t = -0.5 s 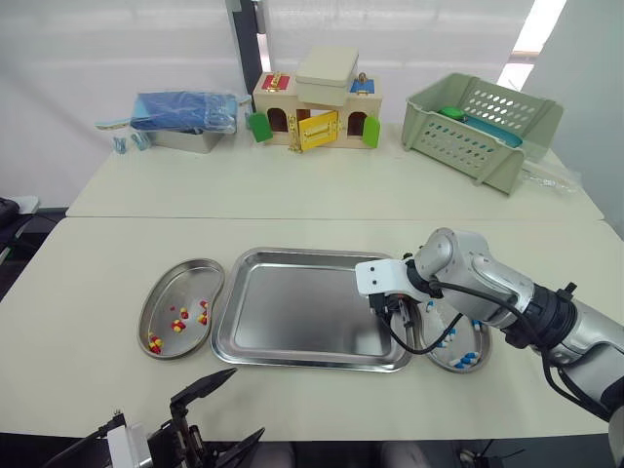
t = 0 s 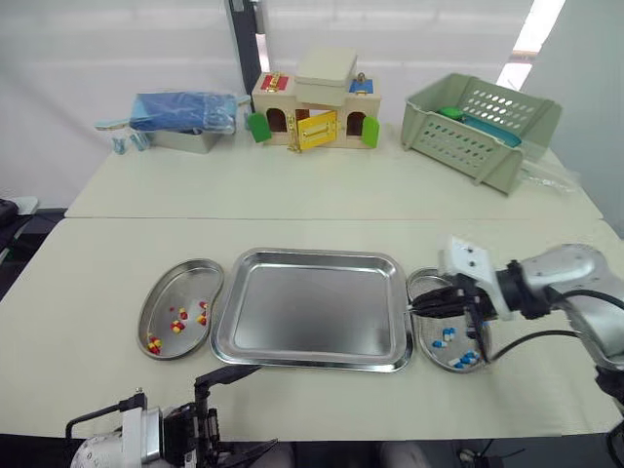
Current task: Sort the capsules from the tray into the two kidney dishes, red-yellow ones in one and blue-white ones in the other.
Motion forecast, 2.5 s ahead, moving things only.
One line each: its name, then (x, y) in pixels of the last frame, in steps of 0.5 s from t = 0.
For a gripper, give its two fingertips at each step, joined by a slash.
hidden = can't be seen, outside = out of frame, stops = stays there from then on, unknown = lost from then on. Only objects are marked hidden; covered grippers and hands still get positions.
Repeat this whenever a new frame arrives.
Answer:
blue-white capsule: (410, 307) (444, 311) (450, 321) (446, 327) stops
left gripper: (261, 367)/(278, 440) (270, 367)/(283, 441) (272, 367)/(285, 439) (269, 367)/(284, 438) (216, 344)/(236, 402) (130, 305)/(156, 343)
right gripper: (410, 303)/(409, 311) (443, 307)/(442, 314) (457, 308)/(453, 325) (459, 304)/(452, 336) (480, 301)/(473, 339) (516, 301)/(509, 341)

